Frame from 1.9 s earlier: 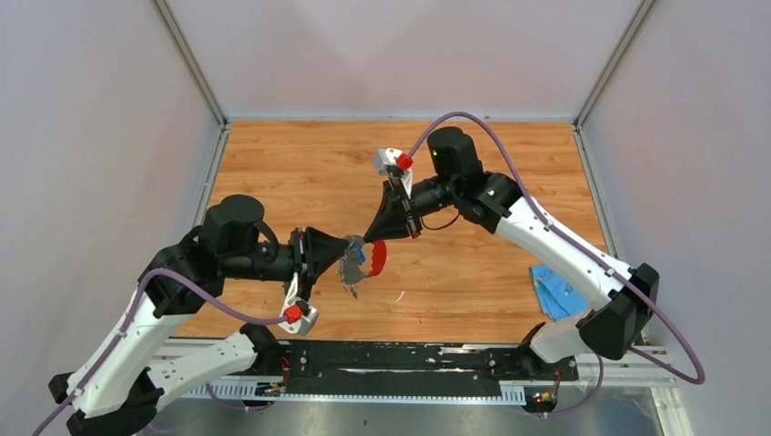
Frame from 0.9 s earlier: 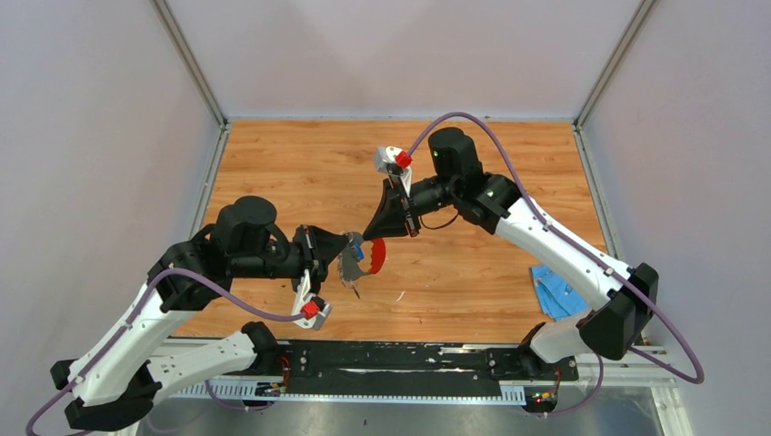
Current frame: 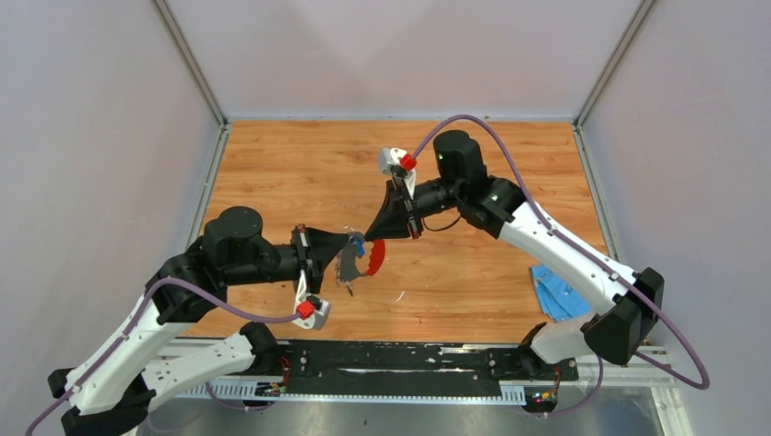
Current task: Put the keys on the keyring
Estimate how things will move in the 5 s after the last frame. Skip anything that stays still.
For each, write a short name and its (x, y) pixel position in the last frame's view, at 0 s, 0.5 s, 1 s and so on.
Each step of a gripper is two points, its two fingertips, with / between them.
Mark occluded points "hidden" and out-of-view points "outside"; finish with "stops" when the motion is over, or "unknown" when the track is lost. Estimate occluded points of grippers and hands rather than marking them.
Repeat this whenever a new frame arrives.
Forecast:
grey keyring plate with red handle: (360, 260) (361, 261) (362, 263) (363, 266) (366, 273) stops
key with blue tag: (359, 248) (358, 251) (359, 250) (359, 257) (359, 269) stops
key with black tag: (349, 290) (355, 293) (351, 293) (358, 296) (369, 303) (368, 308) (357, 314) (355, 311) (359, 306) stops
robot's left gripper: (349, 239)/(349, 239) (350, 233)/(349, 240) (349, 237)/(349, 238) (348, 242)/(346, 245) (340, 243)/(338, 244) (342, 253)/(337, 255) (351, 256)/(345, 259) (349, 254)/(349, 254) (345, 257)/(345, 257) (341, 254)/(334, 264) (347, 257)/(338, 269)
robot's right gripper: (365, 238)/(365, 238) (366, 240)/(366, 240) (366, 240)/(366, 240) (366, 244)/(366, 244) (367, 252)/(367, 252) stops

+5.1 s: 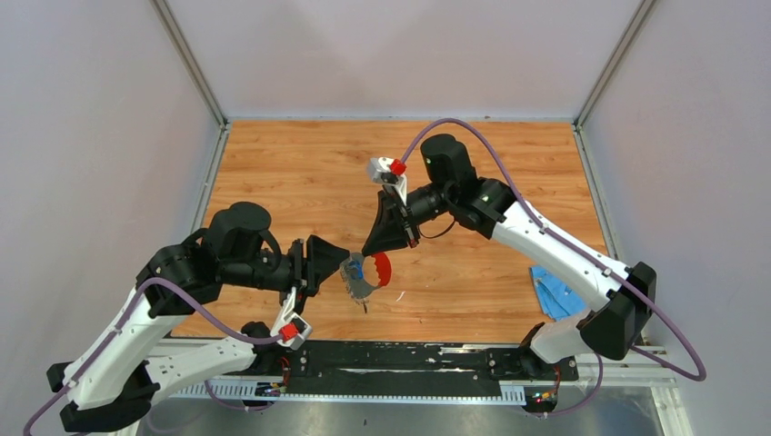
grey keyring plate with red handle: (366, 273) (365, 270) (367, 267) (372, 267) (375, 269) (376, 268) (375, 260) (372, 248) (375, 245) (379, 251) (374, 254)
key with blue tag: (358, 270) (358, 266) (359, 264) (363, 265) (366, 267) (366, 266) (366, 260) (366, 253) (366, 249) (361, 251) (356, 256)
key with black tag: (364, 306) (365, 300) (369, 300) (372, 297) (376, 297) (375, 294) (372, 280) (372, 272) (378, 268) (386, 282) (382, 290)
robot's left gripper: (349, 256)/(341, 267) (347, 256)/(340, 266) (352, 238)/(343, 264) (343, 216)/(349, 242) (358, 230)/(361, 254) (359, 241)/(361, 259) (362, 251)/(362, 251) (361, 242)/(361, 242) (361, 226)/(363, 241) (328, 206)/(328, 255) (340, 226)/(331, 242)
robot's right gripper: (362, 253)/(362, 253) (360, 249)/(360, 249) (361, 248)/(361, 248) (366, 249)/(366, 249) (369, 250)/(369, 250) (369, 251)/(369, 251) (369, 247)/(369, 246) (385, 259)/(381, 225) (374, 243)/(374, 243) (376, 246)/(376, 246) (369, 252)/(369, 252)

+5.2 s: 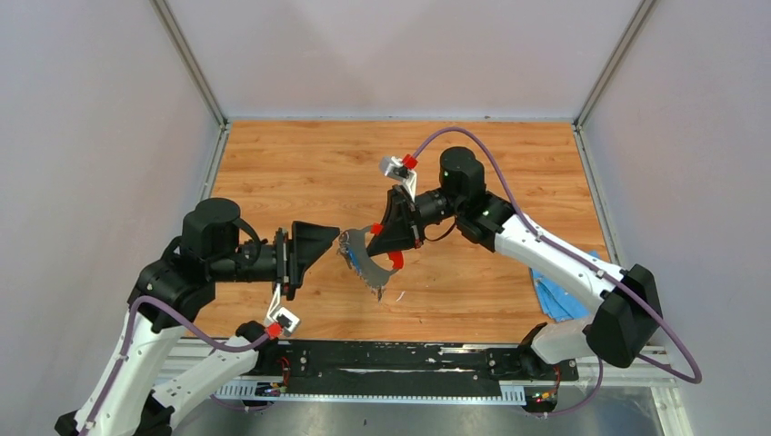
grey keyring plate with red handle: (371, 255) (371, 259) (369, 260) (365, 258) (361, 255) (359, 254) (357, 254) (355, 255) (355, 258) (353, 256) (349, 247)
key with blue tag: (353, 258) (352, 263) (351, 264) (350, 259) (350, 253) (347, 251) (344, 250) (341, 249) (340, 252) (341, 250) (346, 241)
key with black tag: (379, 294) (374, 301) (375, 303) (376, 290) (377, 277) (369, 278) (358, 283) (349, 288) (351, 294) (343, 286) (329, 264)
robot's right gripper: (367, 252)/(367, 252) (365, 258)/(365, 258) (364, 256)/(364, 256) (359, 248)/(359, 248) (356, 250)/(356, 250) (352, 251)/(352, 251) (352, 252)/(352, 252) (351, 251)/(351, 251) (352, 258)/(352, 258) (352, 260)/(352, 260) (354, 246)/(352, 237)

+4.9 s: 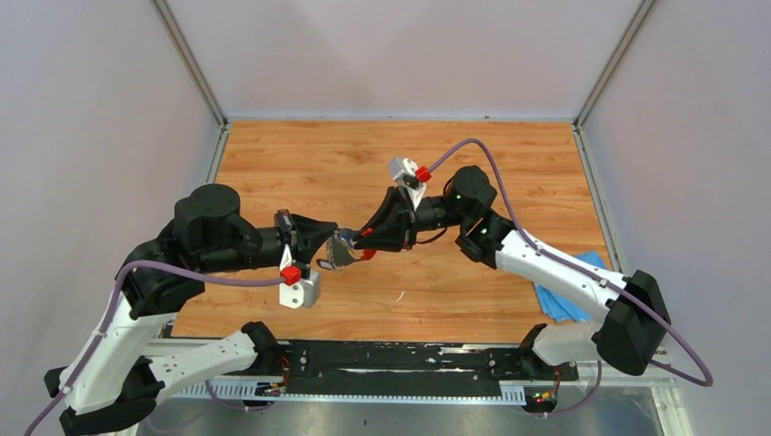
grey keyring plate with red handle: (349, 247) (346, 248) (345, 250) (346, 253) (345, 259) (335, 275) (323, 288) stops
key with black tag: (325, 264) (343, 267) (355, 272) (354, 283) (356, 290) (355, 294) stops
robot's left gripper: (338, 227)/(338, 227) (339, 232)/(339, 232) (337, 237)/(337, 237) (343, 235)/(343, 235) (343, 235)/(343, 235) (345, 237)/(345, 237) (313, 214)/(319, 230) (304, 199)/(322, 235) (282, 200)/(308, 220) (287, 214)/(315, 226) (279, 222)/(310, 230)
robot's right gripper: (354, 245)/(352, 239) (370, 233)/(370, 209) (360, 235)/(362, 215) (347, 239)/(348, 230) (346, 241)/(347, 234) (342, 255)/(344, 239) (343, 290)/(347, 267) (344, 278)/(353, 253) (423, 221)/(448, 213) (519, 217)/(550, 225) (519, 219)/(553, 225)

